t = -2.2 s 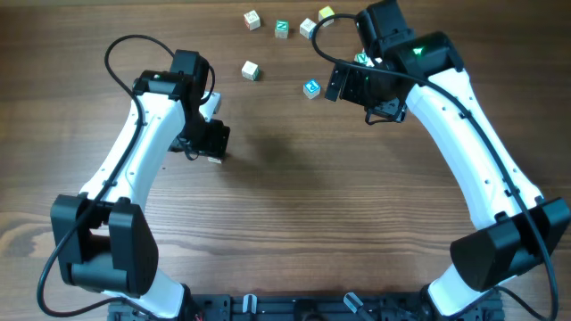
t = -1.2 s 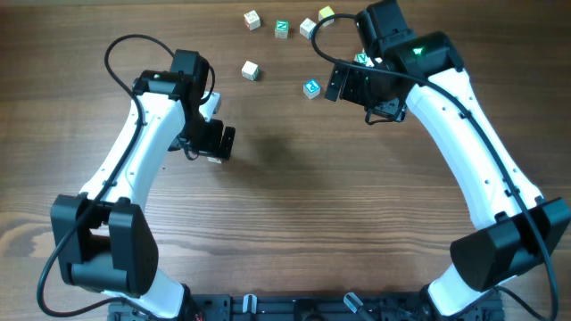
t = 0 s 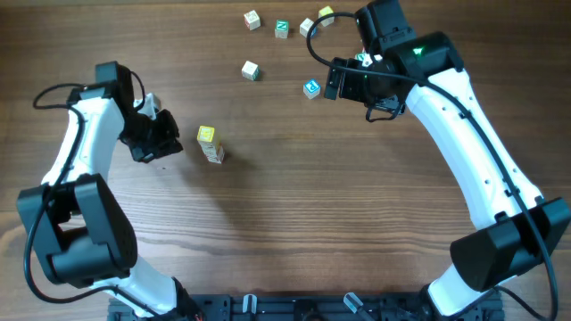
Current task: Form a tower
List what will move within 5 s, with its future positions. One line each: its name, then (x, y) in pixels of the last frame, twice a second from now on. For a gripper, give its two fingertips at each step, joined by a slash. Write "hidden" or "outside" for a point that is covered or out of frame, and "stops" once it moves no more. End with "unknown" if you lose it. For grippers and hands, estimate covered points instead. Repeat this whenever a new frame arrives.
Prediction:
robot's left gripper: (181, 149)/(181, 148) (195, 150)/(195, 150) (199, 151)/(200, 151) (202, 153)/(202, 153) (202, 152)/(202, 152) (203, 154)/(203, 154) (203, 154)/(203, 154) (203, 155)/(203, 155) (190, 148)/(190, 148) (193, 143)/(193, 143) (198, 151)/(198, 151)

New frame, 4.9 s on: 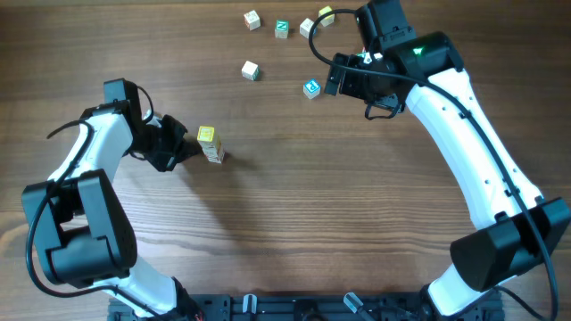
robot's left gripper: (198, 150)/(198, 150) (199, 151)/(199, 151) (200, 152)/(200, 152) (201, 152)/(201, 152) (202, 153)/(202, 153) (202, 153)/(202, 153) (202, 154)/(202, 154) (202, 155)/(202, 155) (192, 155)/(192, 155) (133, 176)/(152, 141) (131, 178)/(151, 142)
robot's right gripper: (333, 84)/(378, 97) (333, 85)/(379, 98) (333, 85)/(379, 98) (333, 85)/(379, 98) (333, 85)/(379, 98) (333, 85)/(379, 98) (333, 85)/(379, 98) (333, 85)/(379, 98) (338, 87)/(375, 98) (280, 146)/(281, 146) (254, 161)/(255, 161)

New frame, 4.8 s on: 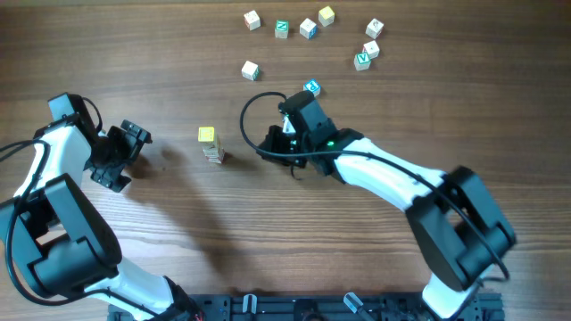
robot's right gripper: (260, 151)/(260, 151) (242, 158)/(242, 158) (232, 161)/(233, 162) (225, 158)/(226, 159) (225, 160)/(225, 160) (223, 156)/(224, 156) (228, 159)/(228, 159) (226, 150)/(226, 150) (225, 149)/(225, 149) (226, 146)/(226, 146) (234, 136)/(246, 144)

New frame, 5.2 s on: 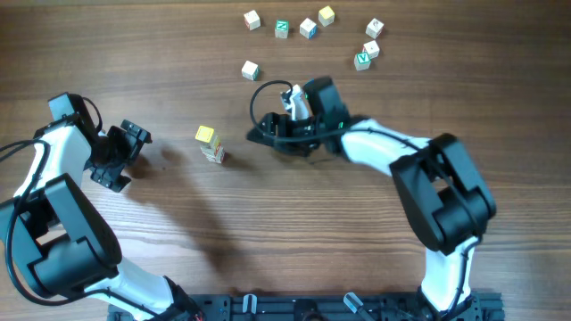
robot's left gripper: (131, 178)/(151, 142) (131, 178)/(151, 142) (131, 178)/(151, 142) (131, 178)/(151, 142) (131, 177)/(151, 142) (132, 173)/(152, 139) (177, 128)/(177, 128) (190, 151)/(190, 151) (196, 148)/(196, 148) (196, 146)/(196, 146) (203, 151)/(203, 151)
robot's right gripper: (249, 137)/(274, 145) (241, 87)/(276, 67) (193, 151)/(218, 115) (199, 161)/(220, 124) (189, 150)/(215, 114) (273, 129)/(273, 129) (248, 146)/(248, 146) (242, 156)/(243, 156) (257, 153)/(257, 153) stops

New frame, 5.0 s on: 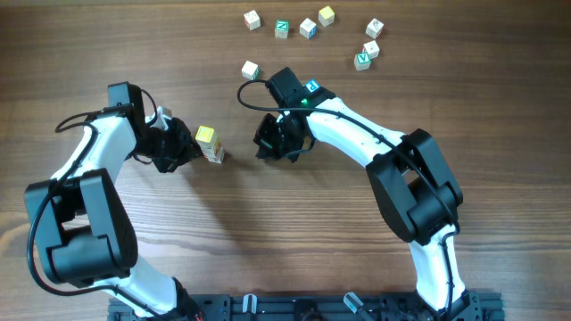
robot's right gripper: (258, 155)/(259, 155) (258, 155)/(258, 156) (261, 153)/(262, 154) (245, 142)/(279, 160) (245, 142)/(279, 160) (263, 151)/(264, 151) (244, 162)/(245, 162) (234, 163)/(234, 163) (224, 159)/(224, 159) stops

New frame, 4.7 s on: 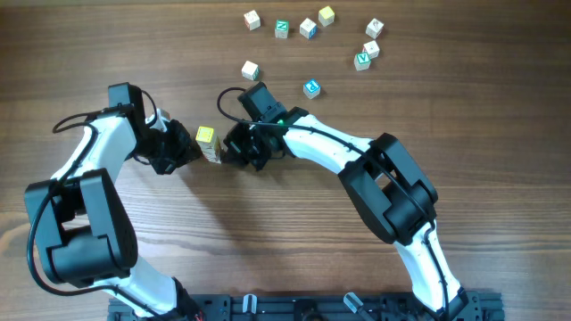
robot's left gripper: (200, 154)/(200, 154) (200, 154)/(200, 154) (202, 153)/(202, 153) (202, 153)/(202, 153) (201, 147)/(201, 147) (200, 143)/(200, 143) (200, 142)/(200, 142) (204, 140)/(204, 140) (206, 140)/(206, 140) (205, 138)/(205, 138) (172, 166)/(172, 166)
robot's right gripper: (224, 159)/(224, 159) (226, 161)/(226, 162) (226, 159)/(226, 159) (223, 158)/(223, 159) (223, 159)/(223, 159) (224, 161)/(224, 162) (221, 162)/(221, 162) (221, 162)/(221, 162) (221, 162)/(221, 162) (222, 159)/(222, 159) (269, 151)/(269, 151)

